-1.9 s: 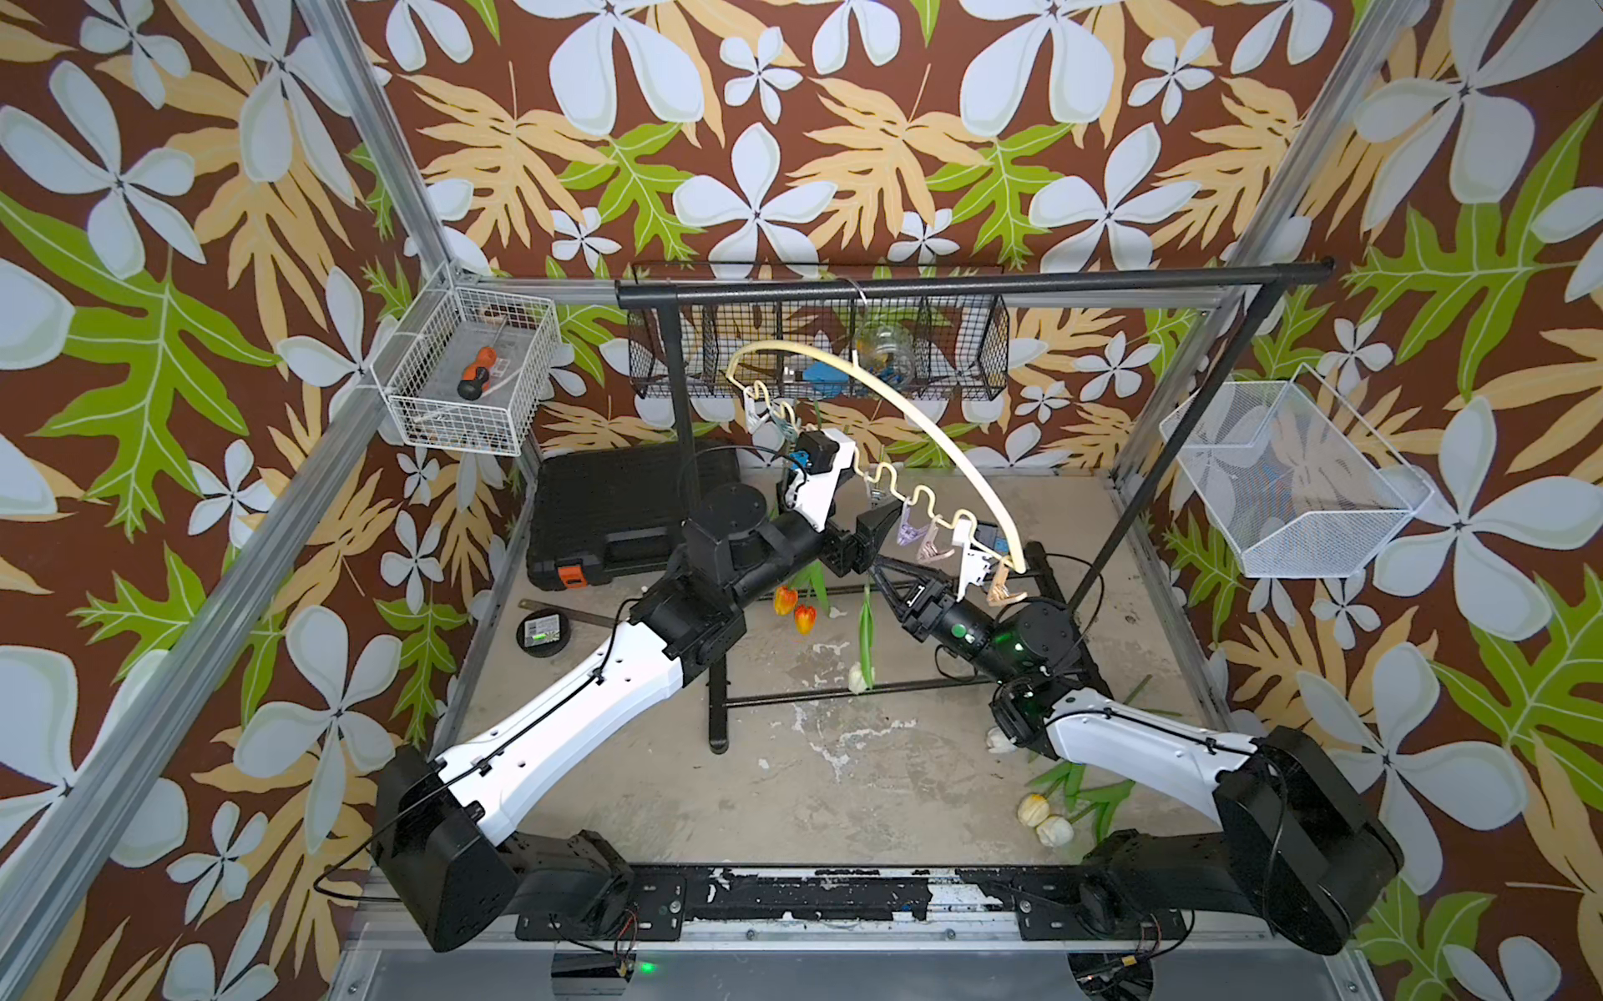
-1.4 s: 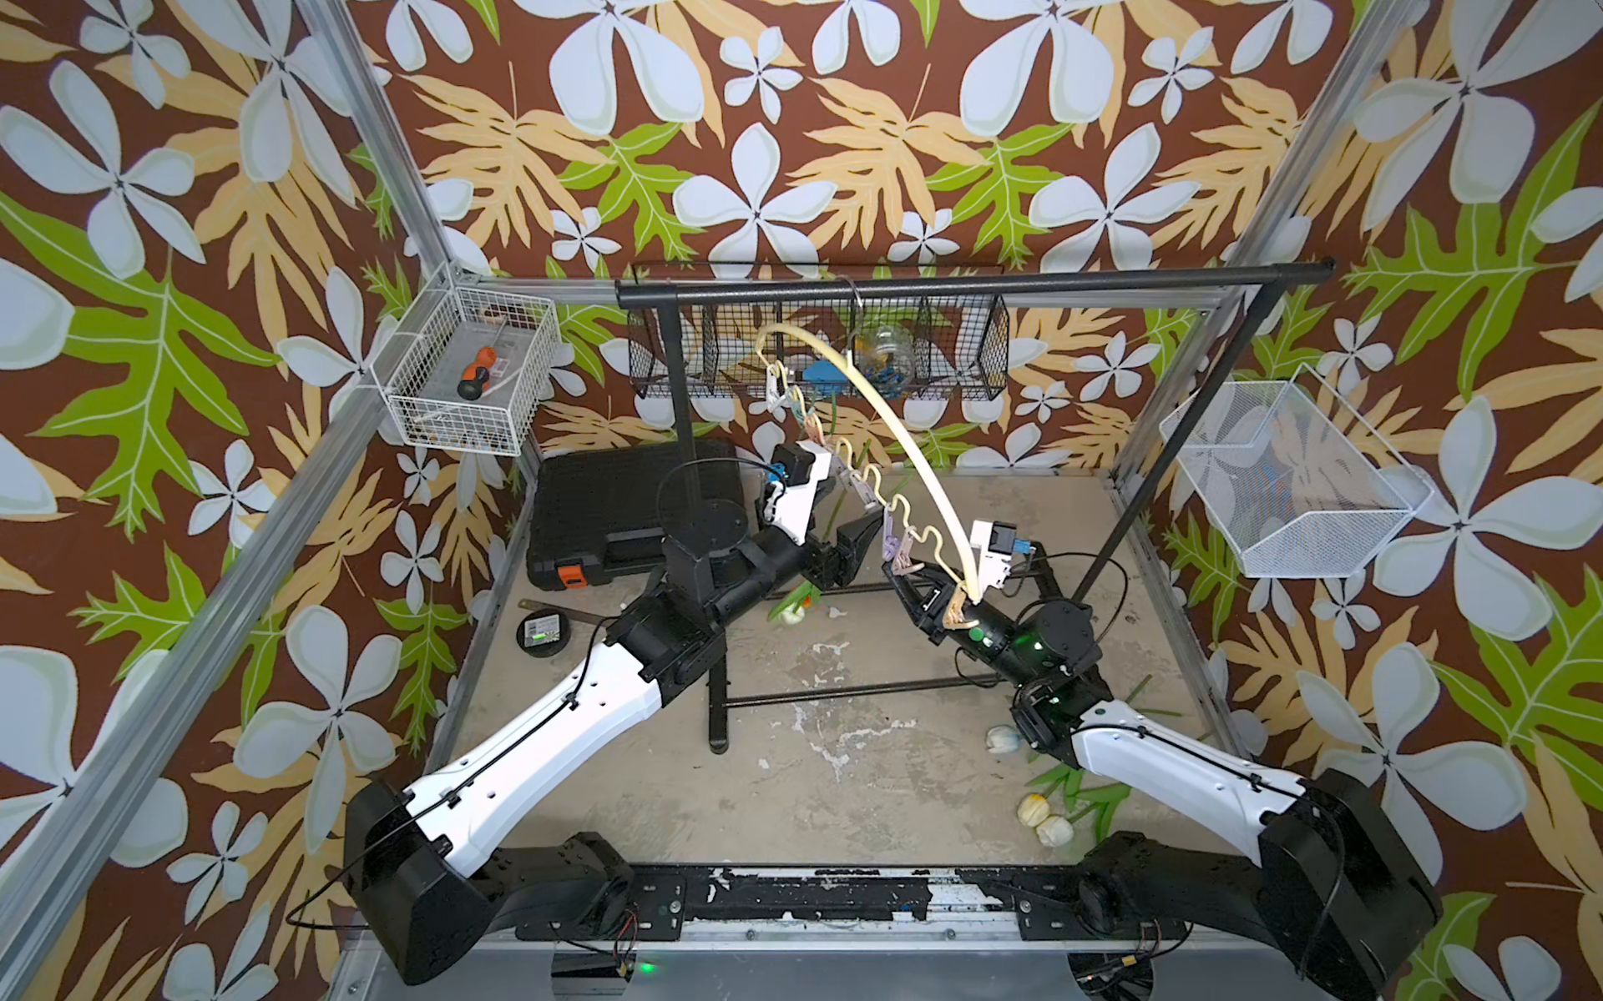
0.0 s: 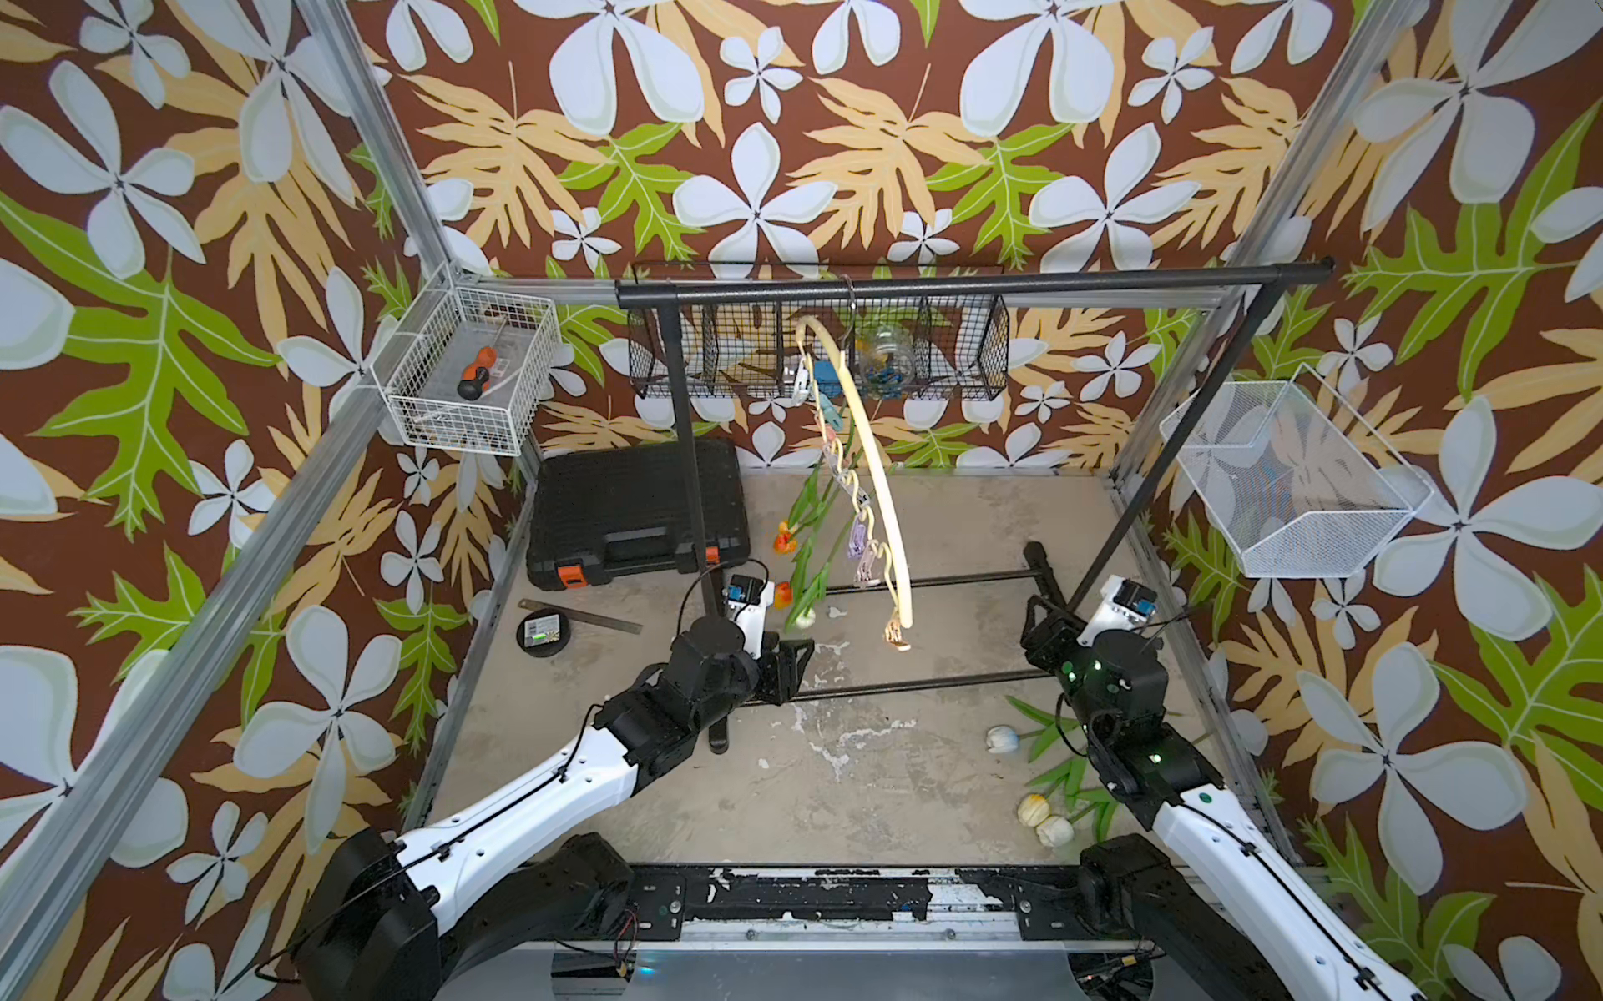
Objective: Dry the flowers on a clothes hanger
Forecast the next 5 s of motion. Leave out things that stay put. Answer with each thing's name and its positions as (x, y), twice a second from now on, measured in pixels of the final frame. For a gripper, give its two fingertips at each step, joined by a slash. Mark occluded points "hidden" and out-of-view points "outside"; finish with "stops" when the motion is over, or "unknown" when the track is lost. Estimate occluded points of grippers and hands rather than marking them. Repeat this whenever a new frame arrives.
white tulip: (1110, 791) (1110, 791) (1110, 791) (1110, 791) (1110, 791) (1110, 791) (1107, 780) (1105, 770) (1095, 742) (1071, 690) (1047, 639)
pale yellow tulip: (1082, 768) (1082, 768) (1082, 768) (1082, 768) (1082, 768) (1082, 768) (1072, 750) (1065, 737) stops
purple clothespin: (859, 538) (856, 536) (852, 534) (849, 533) hidden hidden hidden (826, 533) stops
left gripper: (814, 643)/(792, 643) (813, 651)/(792, 650) (812, 659)/(793, 657) (811, 666)/(794, 663) (811, 666)/(794, 663) (806, 661)/(789, 658) (803, 656)/(784, 654) (801, 652)/(781, 649) (798, 638)/(775, 633) (789, 605)/(767, 603) (781, 572)/(758, 572)
right gripper: (1024, 628)/(1037, 598) (1060, 666)/(1072, 640) (1096, 703)/(1107, 682) (1123, 736)/(1133, 718) (1115, 748)/(1127, 731) (1115, 748)/(1127, 731) (1113, 760)/(1123, 744) (1114, 753)/(1120, 740) (1106, 705)/(1111, 695) (1079, 652)/(1084, 644) (1052, 599)/(1057, 593)

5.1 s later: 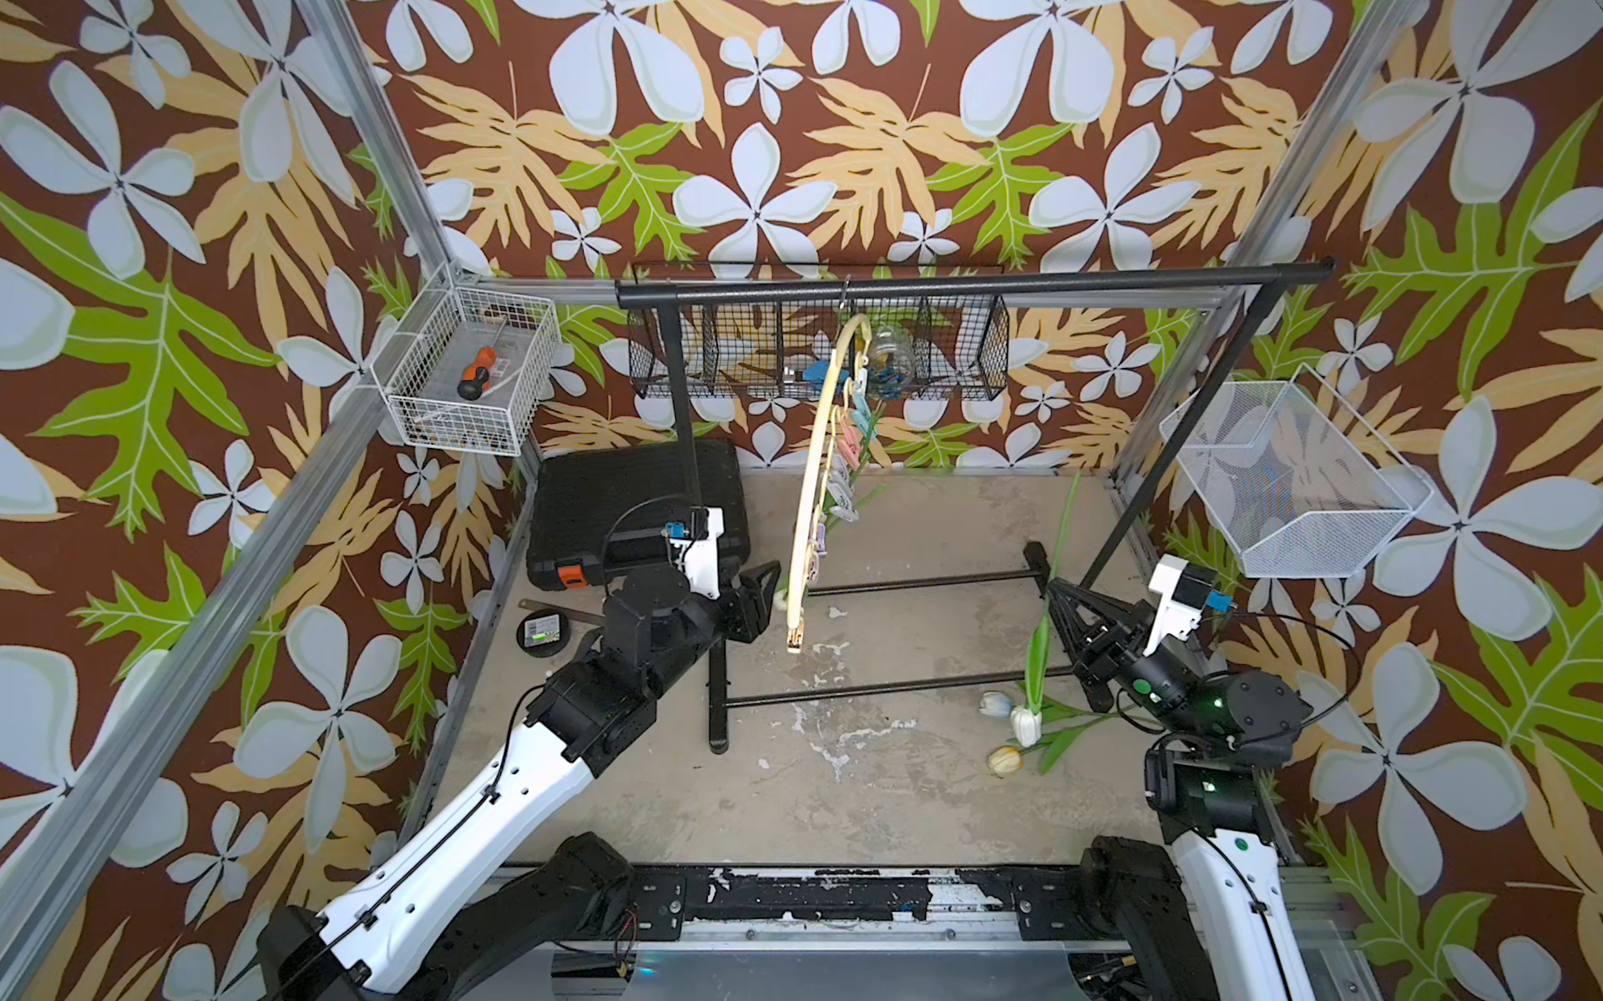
white tulip: (1042, 628) (993, 614) (966, 602) (958, 598) (957, 598) (957, 598) (947, 602) (934, 606) stops
purple clothespin: (817, 533) (823, 533) (822, 533) hidden hidden hidden hidden (859, 536) stops
left gripper: (779, 566)/(756, 566) (795, 562)/(757, 555) (799, 572)/(765, 543) (807, 576)/(785, 543) (815, 569)/(797, 539) (827, 568)/(811, 534) (846, 564)/(828, 528) (868, 560)/(845, 521) (872, 563)/(853, 526) stops
right gripper: (1047, 588)/(1052, 583) (987, 583)/(991, 577) (955, 589)/(958, 583) (946, 599)/(948, 594) (944, 601)/(947, 596) (944, 601)/(947, 596) (934, 598)/(937, 593) (922, 594)/(924, 589) stops

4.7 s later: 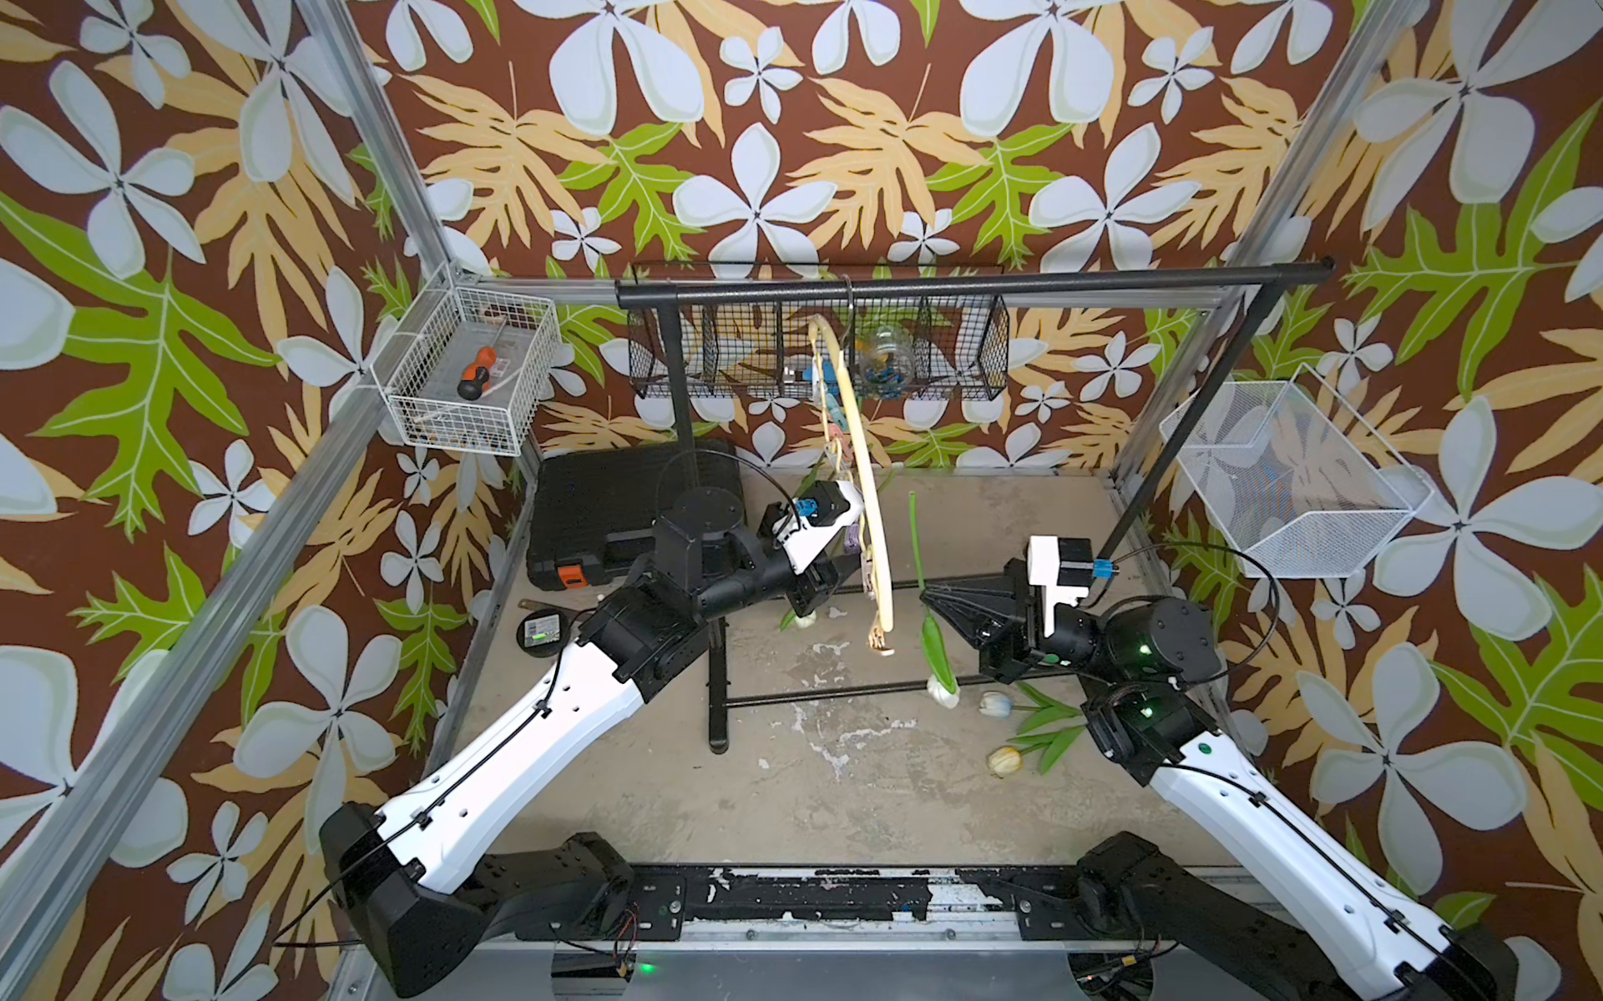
white tulip: (932, 608) (929, 608) (913, 626) (896, 644) (879, 654) (863, 659) (855, 666) stops
yellow-orange tulip: (811, 488) (806, 488) (804, 494) (802, 500) (799, 503) (798, 502) (800, 500) (803, 499) (799, 495) stops
purple clothespin: (854, 538) (862, 538) (876, 554) (891, 569) (897, 576) (901, 576) (899, 575) stops
left gripper: (864, 561)/(852, 531) (872, 553)/(859, 526) (879, 549)/(867, 526) (886, 545)/(876, 526) stops
right gripper: (919, 596)/(922, 591) (914, 593)/(917, 588) (907, 595)/(910, 590) (900, 597)/(904, 592) (888, 598)/(893, 593) (871, 595)/(876, 590) stops

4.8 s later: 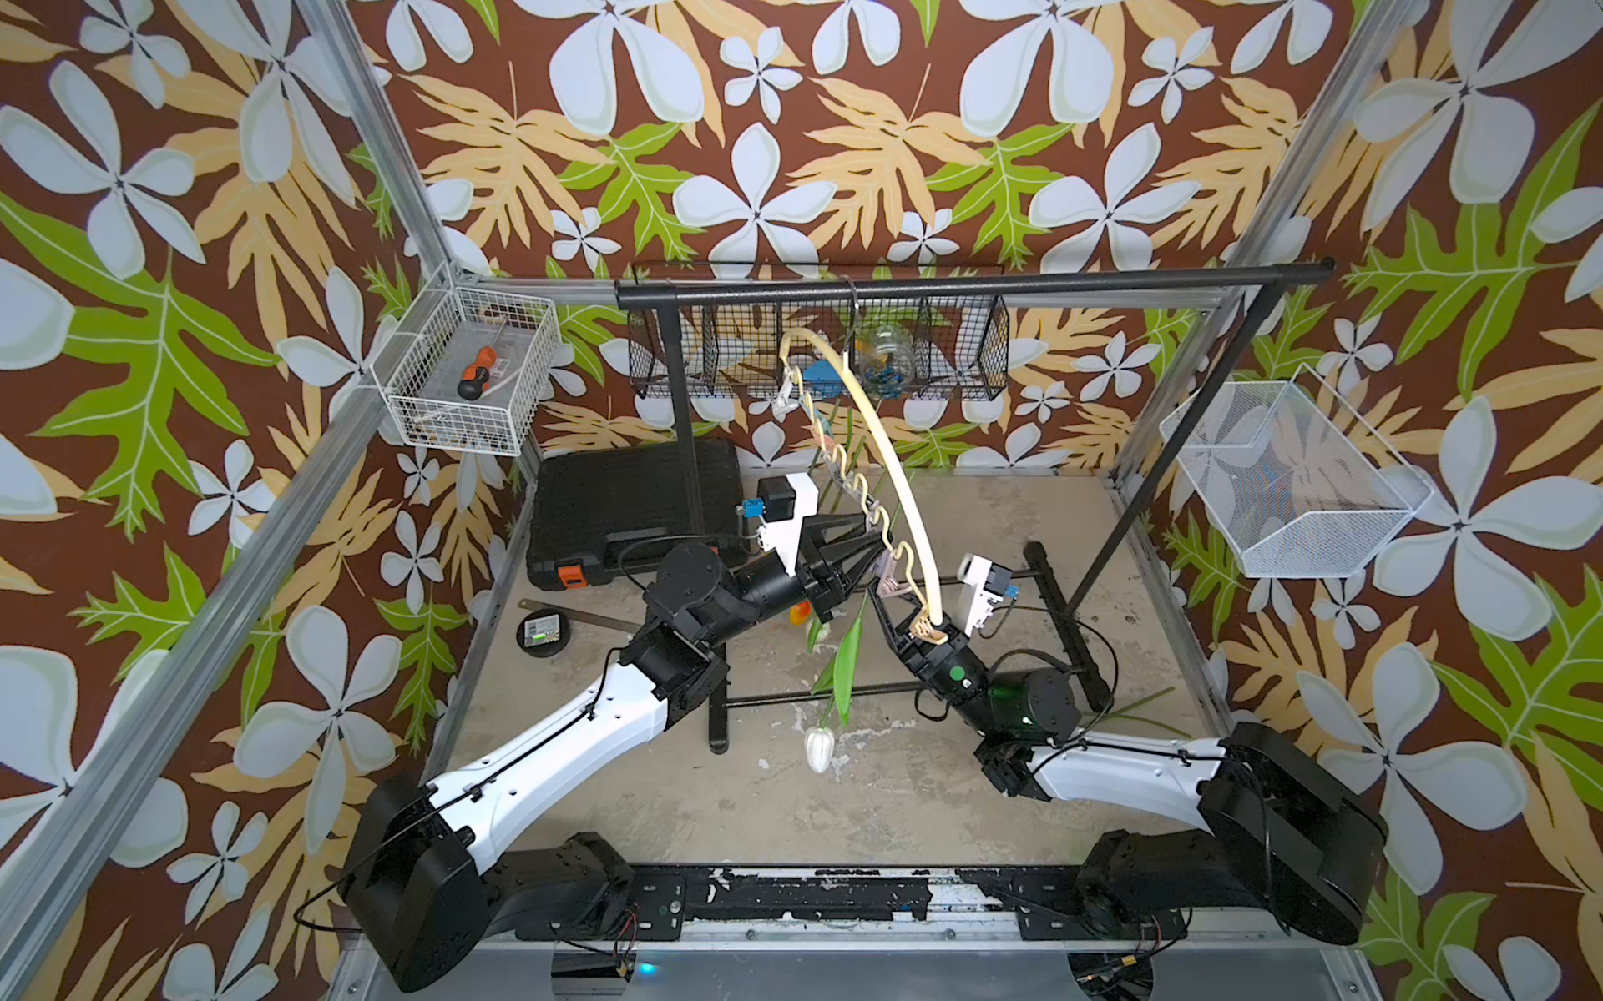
white tulip: (844, 668) (844, 666) (838, 606) (836, 573) (840, 577) stops
purple clothespin: (892, 568) (886, 572) (874, 540) (867, 532) (869, 528) stops
left gripper: (887, 536)/(872, 513) (883, 534)/(856, 504) (880, 544)/(846, 508) (876, 570)/(844, 533) (877, 631)/(849, 592) (886, 692)/(862, 650) (903, 726)/(881, 681) (917, 753)/(897, 706) (923, 755)/(903, 709) stops
right gripper: (869, 593)/(874, 588) (866, 593)/(880, 585) (875, 602)/(904, 589) (906, 596)/(937, 586) (952, 604)/(978, 601) (997, 638)/(1020, 636) (1036, 681)/(1053, 673) (1069, 717)/(1082, 704) (1084, 718)/(1097, 706) stops

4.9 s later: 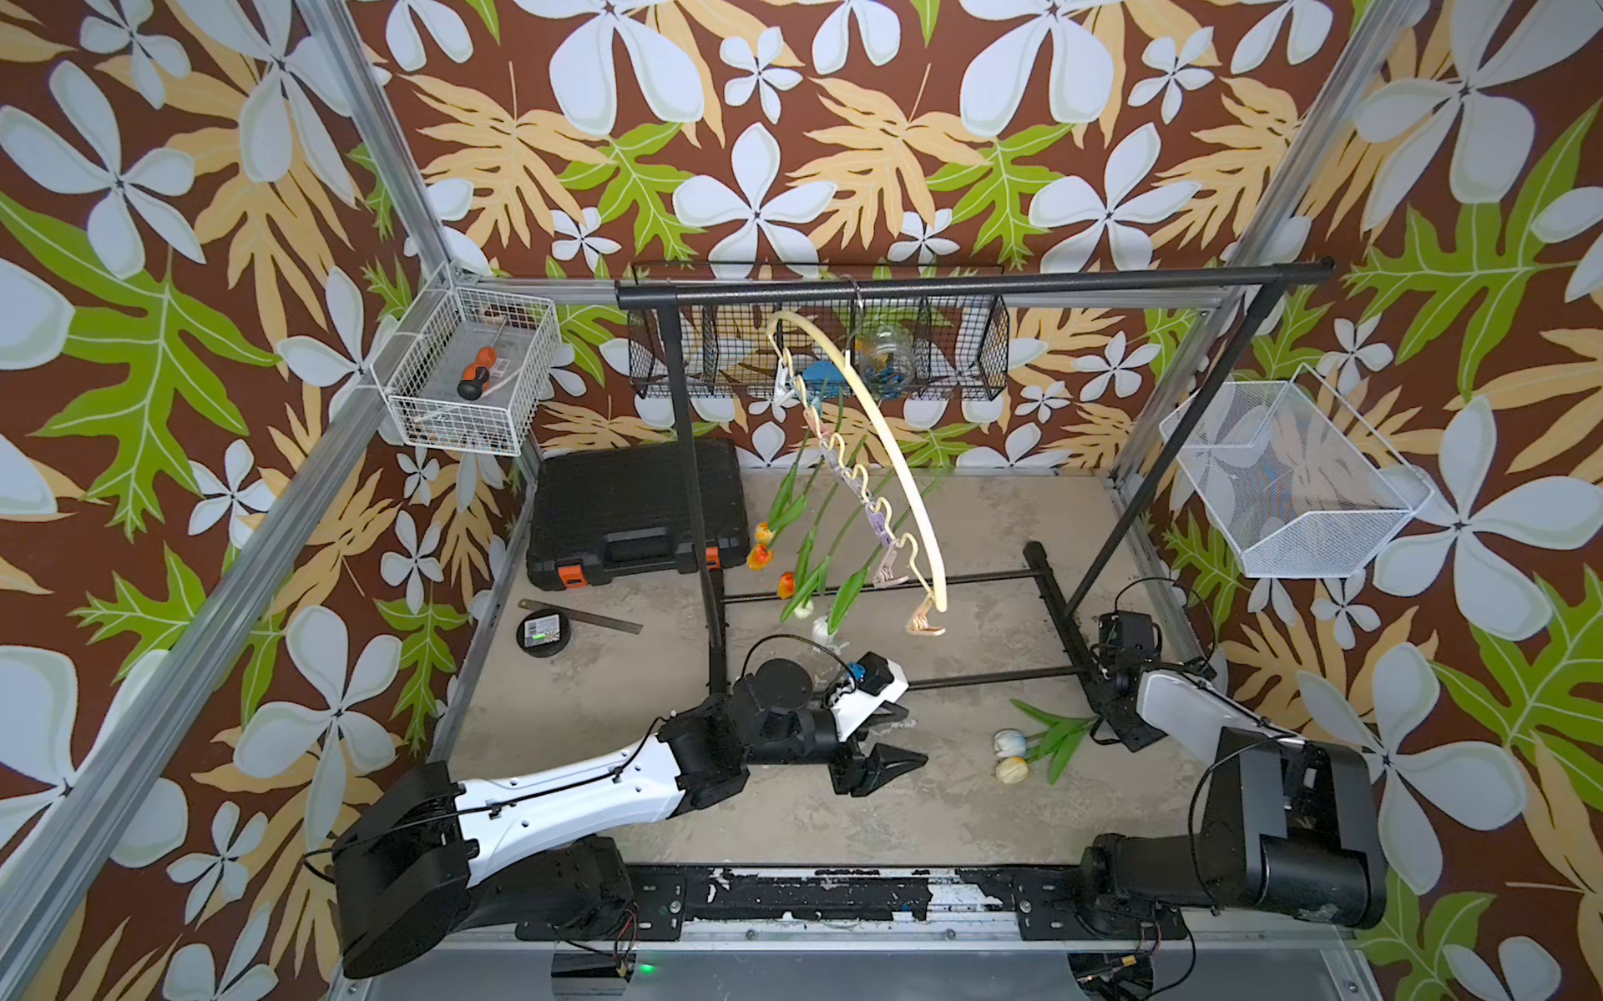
pale blue tulip: (1070, 726) (1072, 728) (1072, 728) (1072, 728) (1072, 728) (1075, 728) (1081, 718) (1066, 703) (1046, 684) (1029, 658) (1019, 620)
left gripper: (929, 758)/(909, 713) (929, 762)/(912, 717) (929, 763)/(912, 718) (930, 765)/(912, 720) (932, 768)/(912, 723) (932, 768)/(912, 723) (932, 768)/(912, 723) (932, 768)/(912, 723) (924, 737)/(899, 691) (916, 678)/(885, 632) (921, 606)/(890, 567)
right gripper: (1095, 721)/(1105, 708) (1097, 717)/(1105, 707) (1097, 718)/(1105, 708) (1099, 717)/(1106, 708) (1100, 717)/(1106, 709) (1100, 716)/(1107, 709) (1110, 697)/(1115, 689) (1078, 660)/(1083, 653) (1049, 629)/(1054, 623) (1030, 598)/(1035, 593) (1019, 567)/(1024, 561)

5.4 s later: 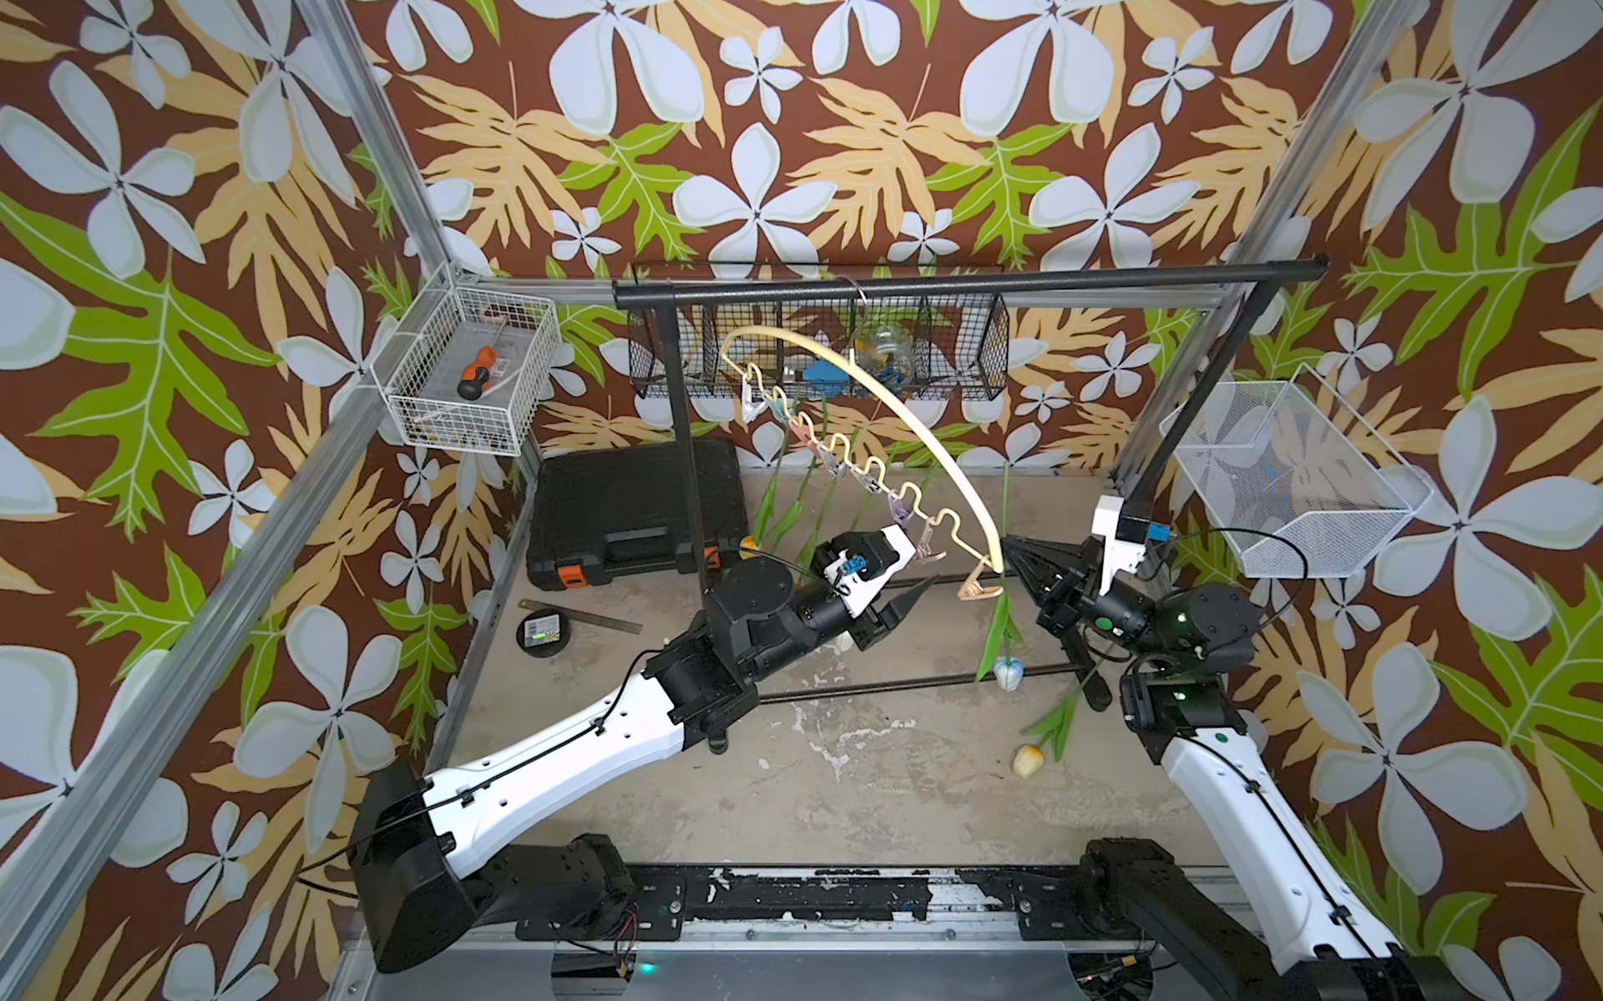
yellow clip hanger: (862, 453) (860, 452) (861, 450) (861, 452) (873, 458) stops
pale blue tulip: (1004, 596) (993, 590) (993, 589) (994, 592) (990, 601) (980, 622) (969, 637) (956, 642) (942, 646) stops
yellow-orange tulip: (761, 498) (758, 498) (760, 499) (757, 502) (772, 502) (797, 499) (805, 500) (797, 504) (788, 509) stops
purple clothespin: (897, 511) (896, 511) (901, 509) (900, 512) (910, 518) (926, 526) stops
left gripper: (929, 583)/(902, 548) (943, 576)/(919, 544) (951, 565)/(930, 537) (955, 560)/(936, 536) (959, 557)/(942, 536) (965, 556)/(951, 537) stops
right gripper: (1002, 546)/(1007, 538) (991, 542)/(996, 535) (990, 542)/(995, 534) (992, 543)/(997, 536) (990, 549)/(995, 542) (986, 565)/(991, 558) (979, 577)/(984, 570) (967, 581)/(972, 574) (954, 584)/(959, 579) stops

